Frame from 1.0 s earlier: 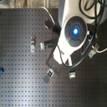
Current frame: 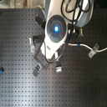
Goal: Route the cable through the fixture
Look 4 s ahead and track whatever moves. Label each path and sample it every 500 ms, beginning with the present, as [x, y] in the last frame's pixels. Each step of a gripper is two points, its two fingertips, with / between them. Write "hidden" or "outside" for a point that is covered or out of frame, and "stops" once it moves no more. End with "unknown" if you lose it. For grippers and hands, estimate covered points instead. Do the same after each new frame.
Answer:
white cable with colored tape: [67, 44] [66, 41] [66, 39] [66, 38] [67, 36] [67, 36] [67, 37] stops
robot's right gripper: [55, 40]/[56, 39] [54, 38]/[55, 37] [54, 37]/[54, 36] [55, 37]/[55, 36] [55, 38]/[55, 37] [55, 38]/[55, 37] [55, 38]/[55, 37] [55, 37]/[55, 36] [54, 37]/[55, 36]

